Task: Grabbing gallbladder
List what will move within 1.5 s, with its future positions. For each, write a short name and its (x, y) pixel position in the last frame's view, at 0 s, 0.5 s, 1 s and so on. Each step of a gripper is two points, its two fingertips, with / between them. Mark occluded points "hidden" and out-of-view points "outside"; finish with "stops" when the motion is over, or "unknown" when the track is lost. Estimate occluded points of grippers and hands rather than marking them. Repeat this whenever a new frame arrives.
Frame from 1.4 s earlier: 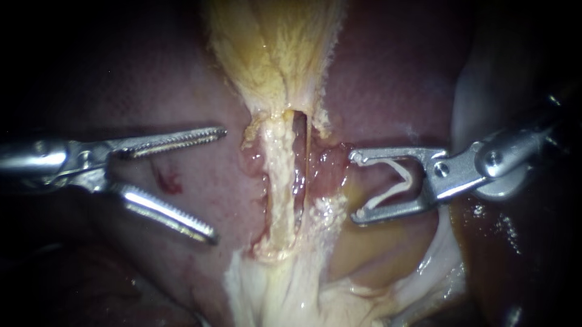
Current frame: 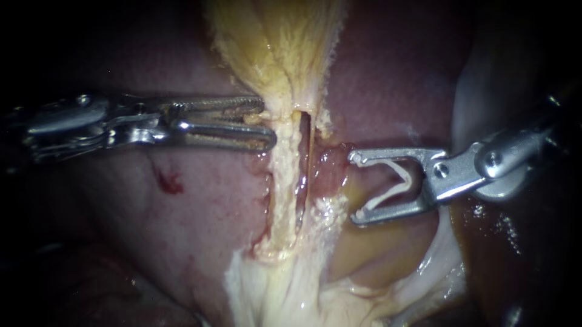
left gripper (grasping forceps): (264, 104)/(275, 141) (266, 114)/(266, 129) (246, 111)/(246, 124) (214, 90)/(212, 105)

